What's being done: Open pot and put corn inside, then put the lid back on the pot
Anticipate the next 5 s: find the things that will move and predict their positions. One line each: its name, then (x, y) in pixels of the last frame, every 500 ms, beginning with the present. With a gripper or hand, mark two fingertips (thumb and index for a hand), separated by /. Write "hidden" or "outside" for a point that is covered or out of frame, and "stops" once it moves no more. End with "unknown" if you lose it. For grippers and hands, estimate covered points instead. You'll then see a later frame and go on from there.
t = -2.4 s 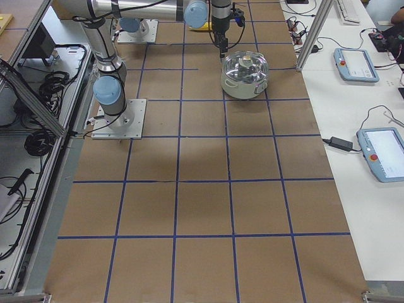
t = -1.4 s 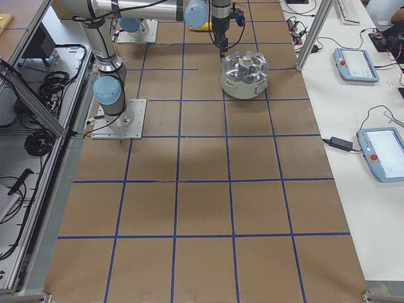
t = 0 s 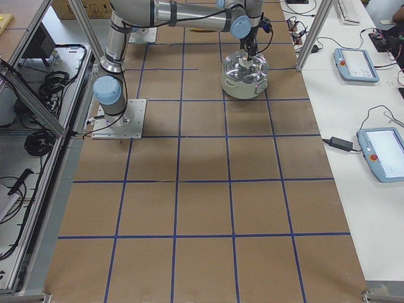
glass pot lid: (246, 65) (246, 65) (245, 65) (242, 59) (238, 53) (230, 53) (219, 57) (211, 60) stops
robot's right gripper: (242, 48)/(249, 59) (244, 50)/(251, 60) (244, 52)/(250, 61) (245, 55)/(249, 61) (243, 44)/(247, 50) (225, 42)/(229, 48) (213, 48)/(217, 54) stops

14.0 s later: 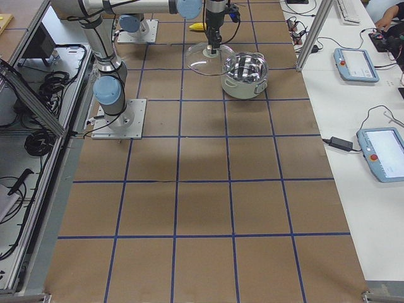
glass pot lid: (211, 59) (211, 59) (211, 59) (211, 59) (207, 55) (203, 51) (205, 53) (208, 57) (214, 62) stops
bystander's hand: (376, 25)/(378, 28) (375, 29)/(377, 32) (374, 32)/(376, 35) (374, 35)/(375, 37) outside outside outside (381, 26)/(381, 29) outside outside (372, 10)/(374, 13)
robot's right gripper: (211, 47)/(214, 53) (211, 47)/(214, 53) (211, 47)/(214, 53) (211, 47)/(214, 53) (211, 46)/(214, 52) (202, 38)/(206, 44) (200, 40)/(204, 46) (207, 44)/(210, 50) (214, 51)/(217, 57) stops

